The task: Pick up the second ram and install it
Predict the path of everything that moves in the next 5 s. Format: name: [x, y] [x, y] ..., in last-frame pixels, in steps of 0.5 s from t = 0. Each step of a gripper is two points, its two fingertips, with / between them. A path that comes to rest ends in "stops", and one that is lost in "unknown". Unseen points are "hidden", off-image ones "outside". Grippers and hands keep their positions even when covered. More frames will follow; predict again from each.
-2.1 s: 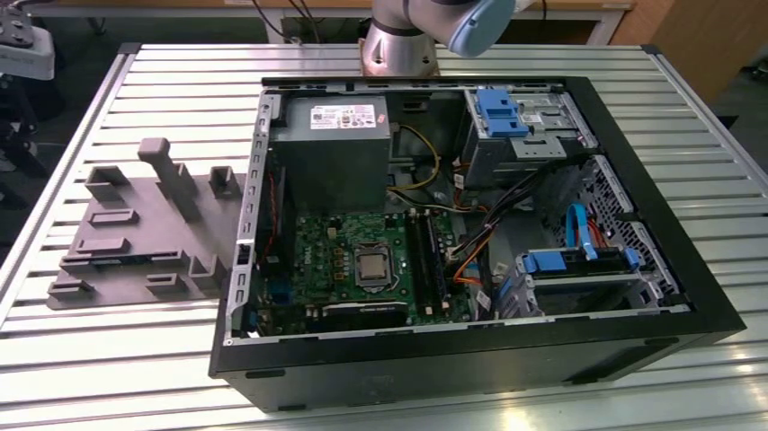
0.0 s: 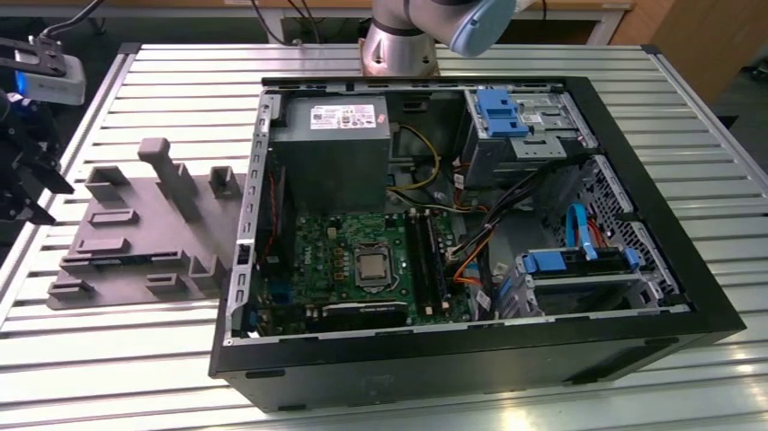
gripper: [72, 211]/[57, 240] [77, 216]/[62, 245] [81, 220]/[67, 249] [85, 225]/[72, 253] [87, 227]/[73, 255] [88, 228]/[75, 256] [90, 231]/[77, 259] [94, 235]/[81, 263] [98, 239]/[85, 267] stops

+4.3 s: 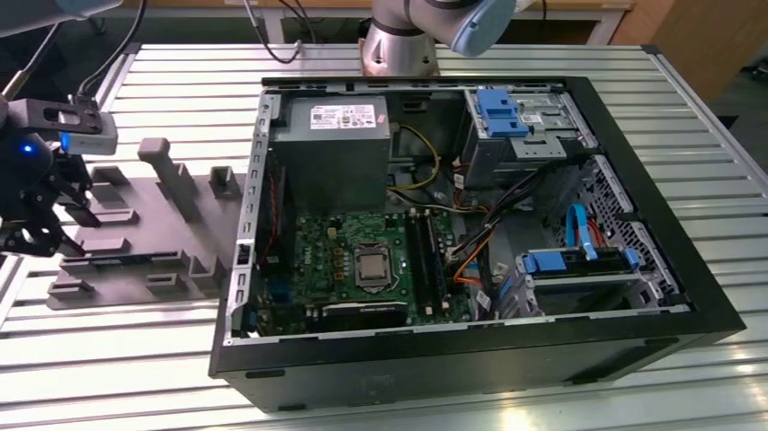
gripper: [100, 241]/[87, 269] [100, 241]/[88, 269] [103, 244]/[91, 272] [107, 248]/[96, 275] [111, 251]/[99, 278] [113, 253]/[101, 279] [112, 256]/[103, 277] [113, 257]/[104, 278] [117, 259]/[109, 280] [122, 261]/[114, 281] [126, 261]/[118, 282]

